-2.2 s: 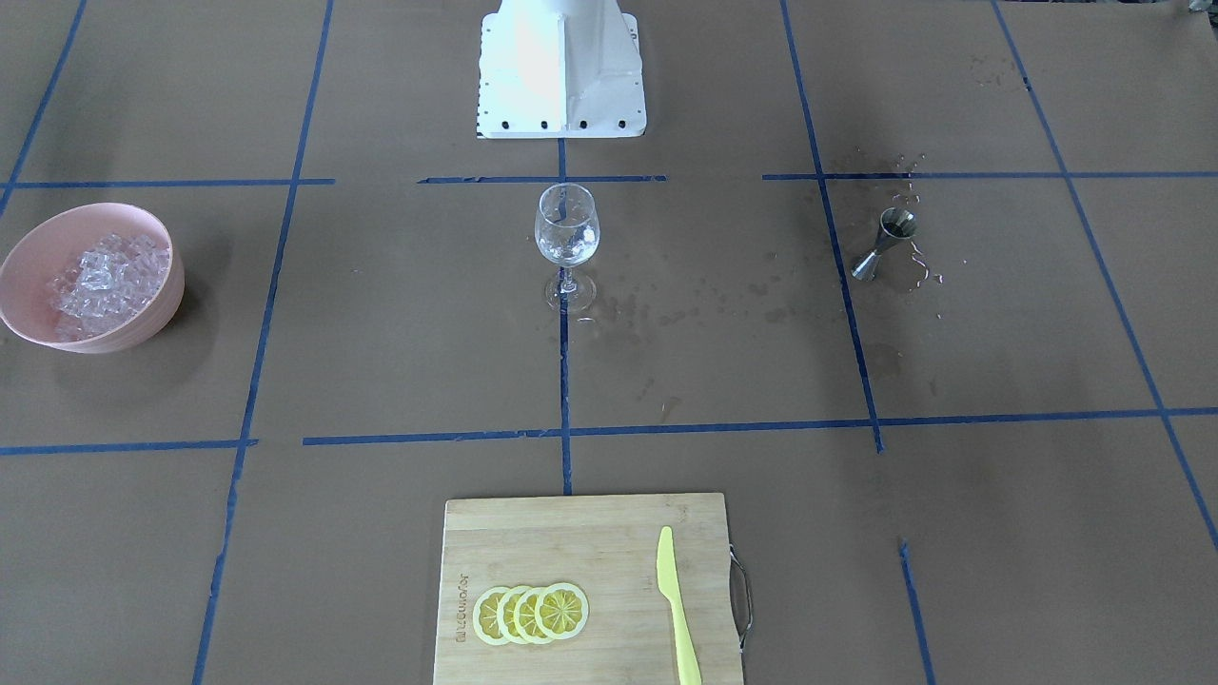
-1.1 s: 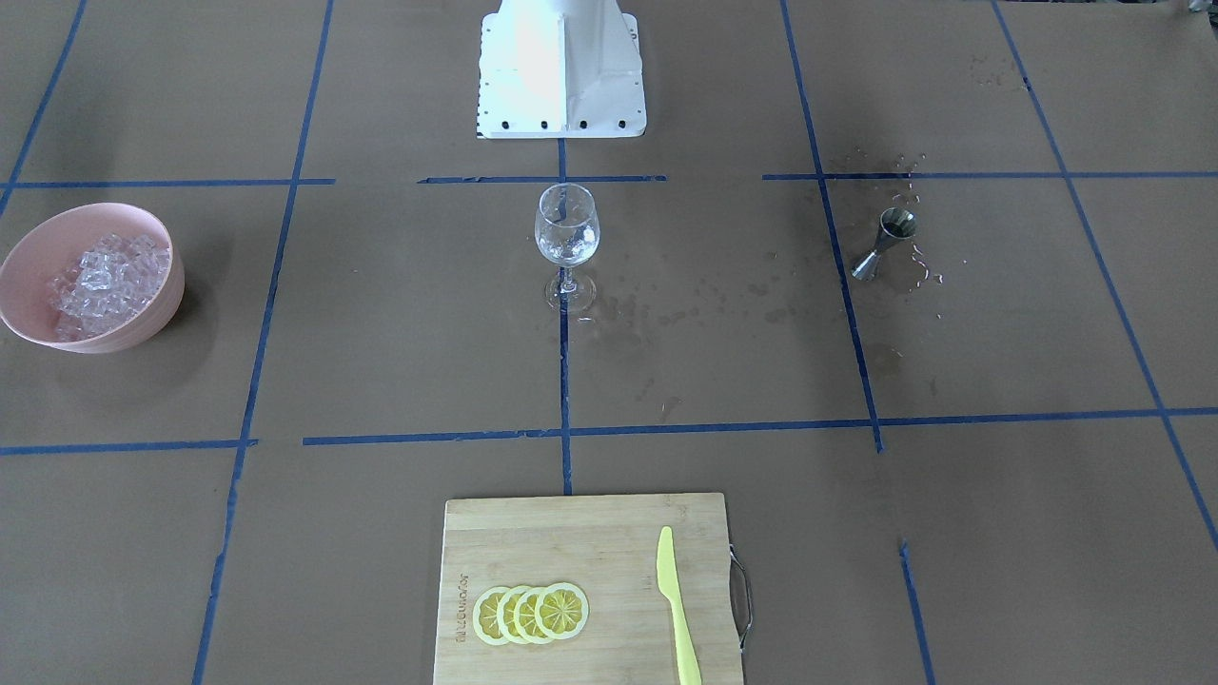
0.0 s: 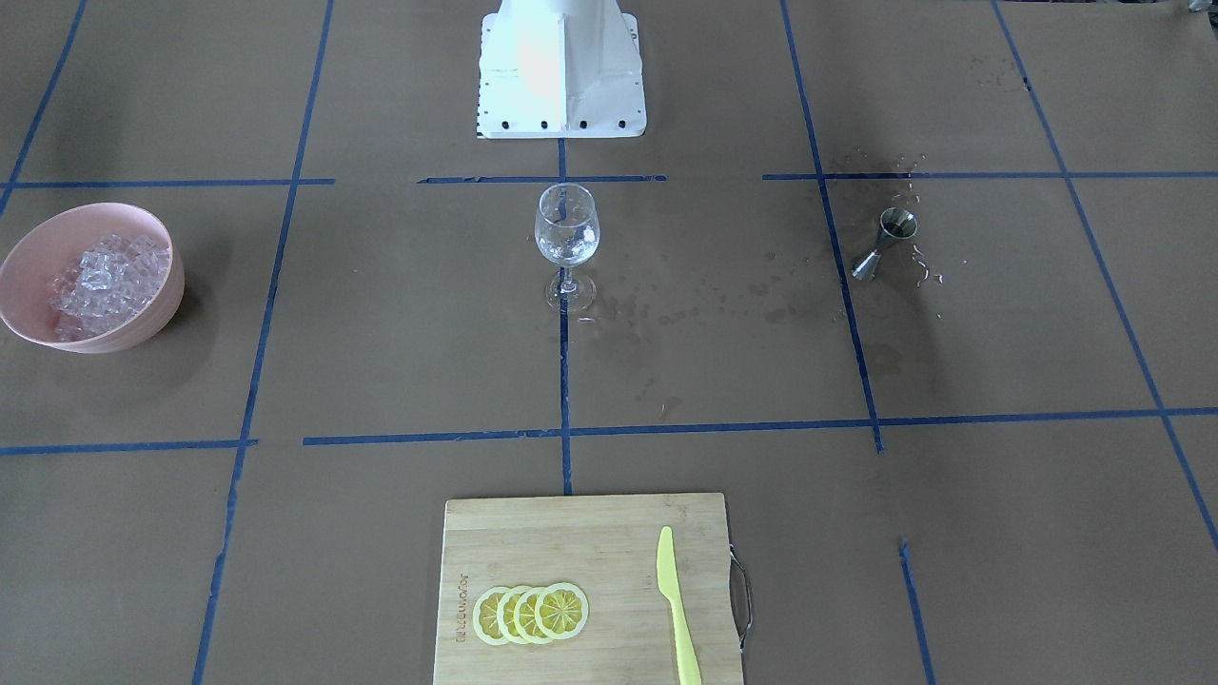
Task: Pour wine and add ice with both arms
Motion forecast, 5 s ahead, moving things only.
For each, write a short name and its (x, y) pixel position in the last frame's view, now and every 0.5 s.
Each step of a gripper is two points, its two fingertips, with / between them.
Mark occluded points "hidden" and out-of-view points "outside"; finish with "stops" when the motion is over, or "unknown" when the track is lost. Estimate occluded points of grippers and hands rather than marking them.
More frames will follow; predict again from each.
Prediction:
robot's left gripper: outside outside/(1198, 215) (1137, 283)/(1052, 254) (1050, 274)/(970, 254) (974, 246)/(901, 232) (941, 237)/(874, 226) (921, 247)/(858, 237) (905, 257)/(852, 249) (894, 260)/(858, 255) (893, 261)/(860, 256) (883, 260)/(869, 258)

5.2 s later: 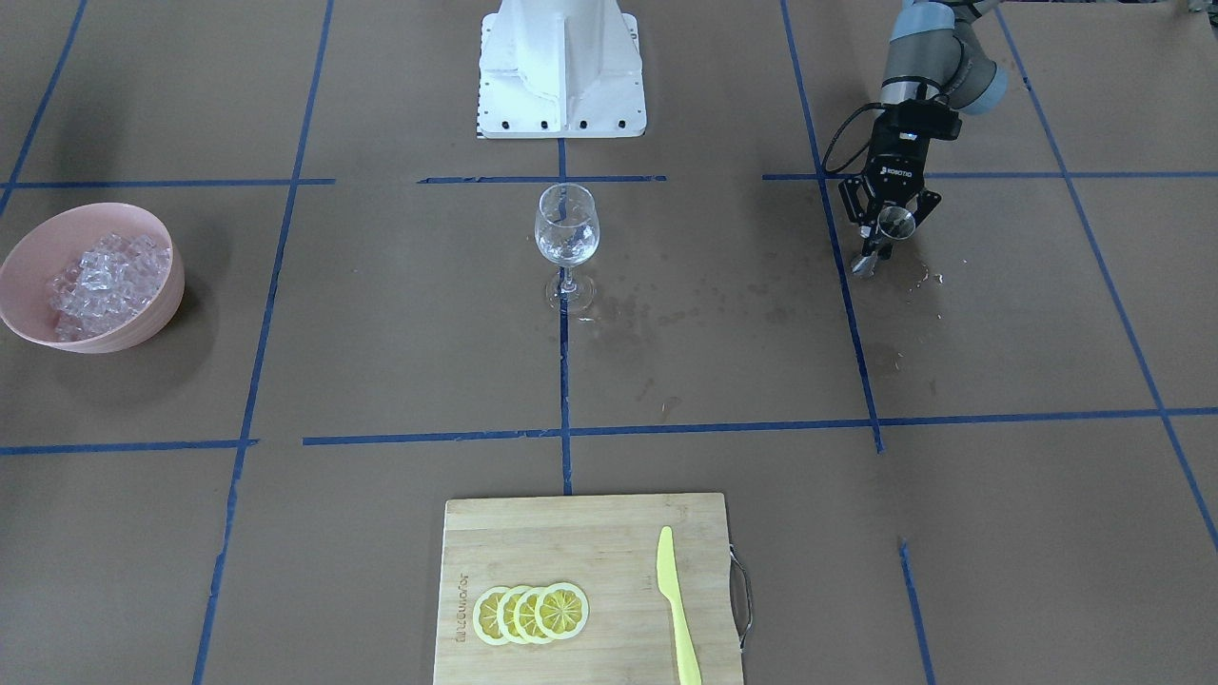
steel jigger: (885, 240) (883, 229) (837, 221) (786, 212) (735, 205) (689, 202) (643, 200) (633, 204) stops
robot's left gripper: (883, 259)/(868, 256) (875, 248)/(860, 244) (811, 231)/(796, 226) (785, 226)/(769, 222) (739, 230)/(723, 227) (685, 219)/(669, 216) (656, 225)/(641, 224) (628, 228)/(616, 227) (627, 228)/(618, 229) (636, 229)/(628, 232) (643, 223)/(638, 227)

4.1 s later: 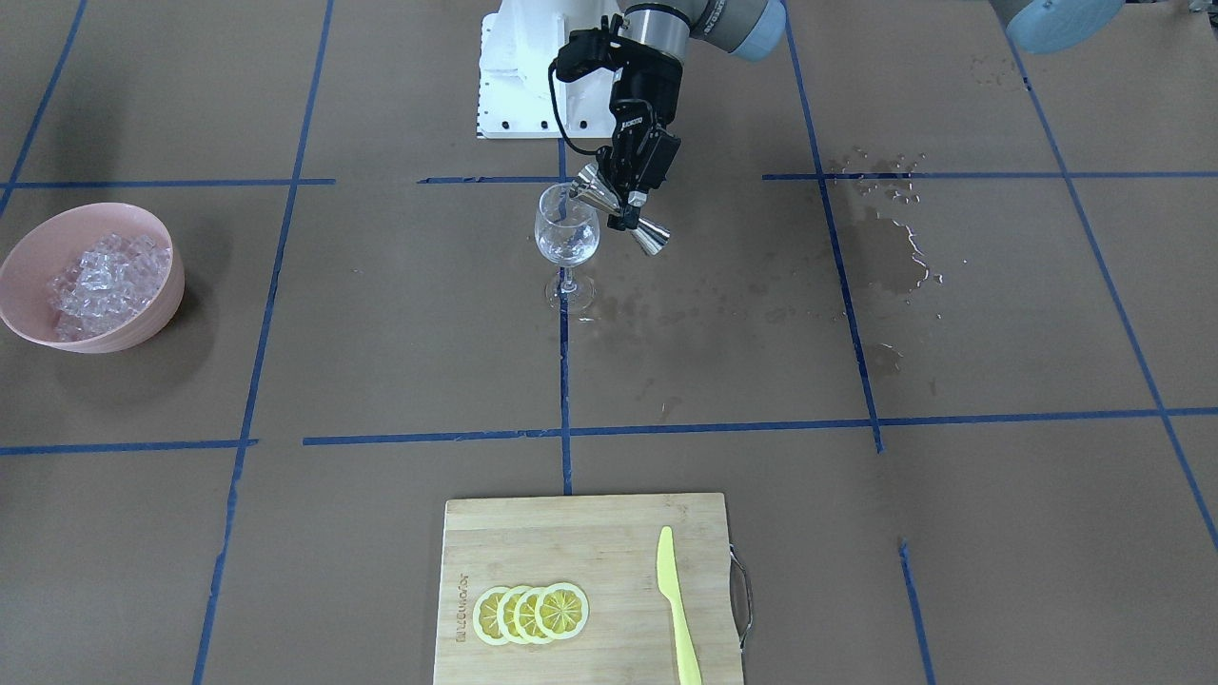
steel jigger: (620, 209) (626, 206) (631, 203) (636, 201) (635, 193) (631, 179) (629, 169) (649, 176) (696, 193) (787, 197) (878, 201)
robot's left gripper: (628, 229)/(619, 230) (637, 228)/(630, 231) (643, 221)/(639, 226) (645, 217)/(644, 224) (644, 215)/(645, 222) (638, 207)/(638, 215) (637, 187)/(632, 195) (648, 201)/(639, 206) (735, 217)/(723, 220) (846, 213)/(831, 214) (888, 223)/(873, 221)

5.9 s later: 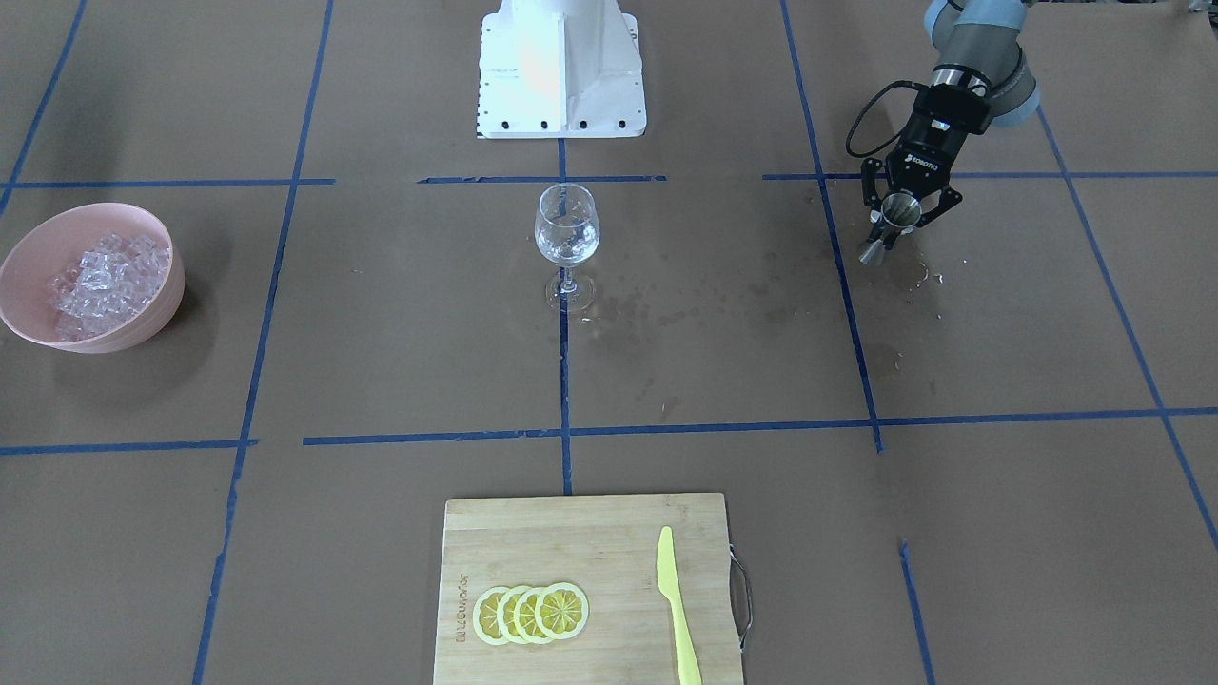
steel jigger: (891, 225) (889, 234) (888, 244) stops
robot's left gripper: (885, 248)/(871, 242) (886, 267)/(872, 262) (888, 268)/(874, 263) (880, 274)/(866, 269) (880, 277)/(866, 272) (880, 277)/(866, 272) (880, 277)/(865, 272) (879, 277)/(865, 272) (878, 277)/(864, 272) (885, 278)/(860, 269) (898, 277)/(851, 261)

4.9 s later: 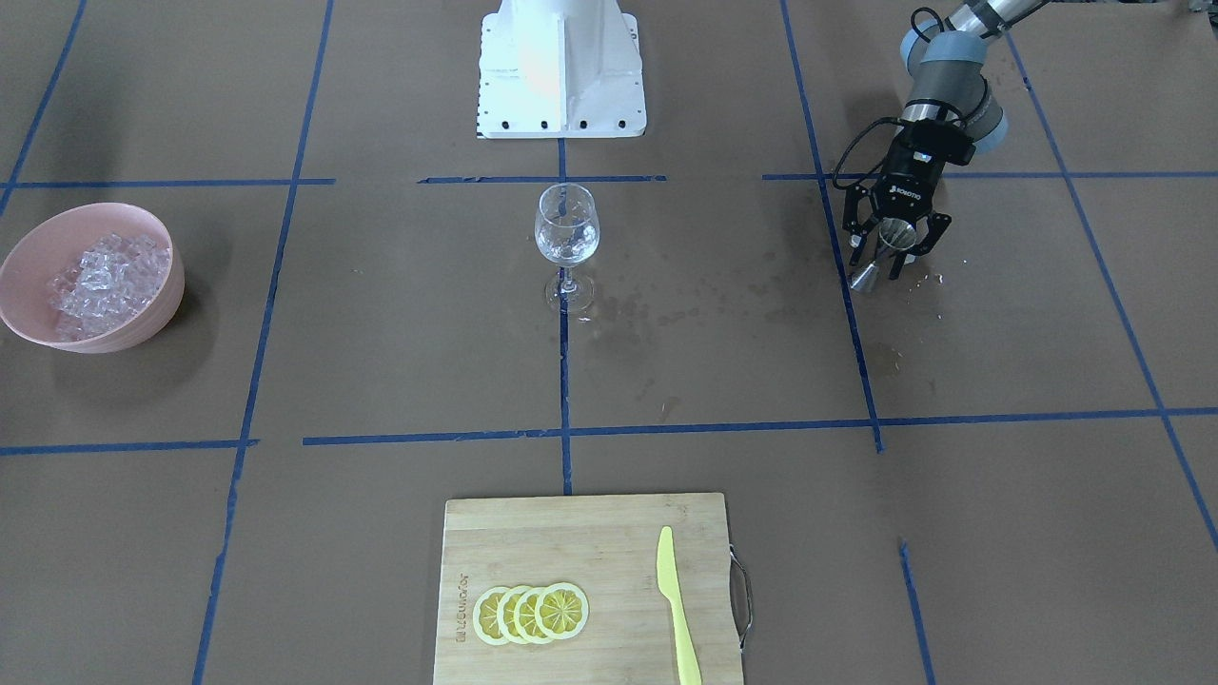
robot's left gripper: (892, 278)/(853, 264) (907, 270)/(846, 247) (913, 248)/(849, 223) (932, 244)/(863, 217) (1051, 312)/(966, 284) outside/(1154, 310) outside outside outside outside outside
robot's right gripper: outside outside outside outside outside outside outside outside outside (16, 242)/outside (96, 260)/(27, 271)

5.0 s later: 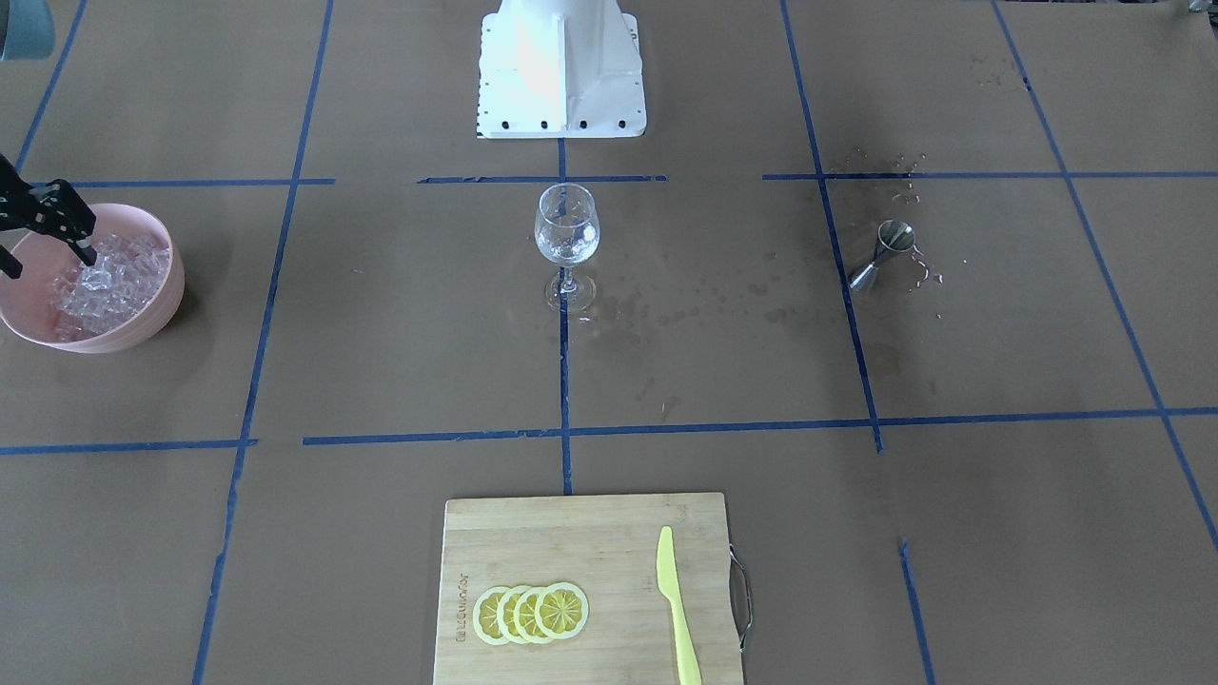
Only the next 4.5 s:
clear ice cube: (95, 272) (95, 272) (93, 271) (90, 271) (88, 270) (205, 246) (334, 219) (463, 192) (517, 192) (563, 194)
robot's right gripper: (99, 260)/(32, 272) (122, 267)/(63, 277) (126, 273)/(81, 281) (117, 277)/(95, 281) (114, 268)/(91, 273) (155, 254)/(130, 259) (316, 224)/(291, 230) (479, 188)/(455, 192) (565, 190)/(542, 192) (580, 192)/(557, 194)

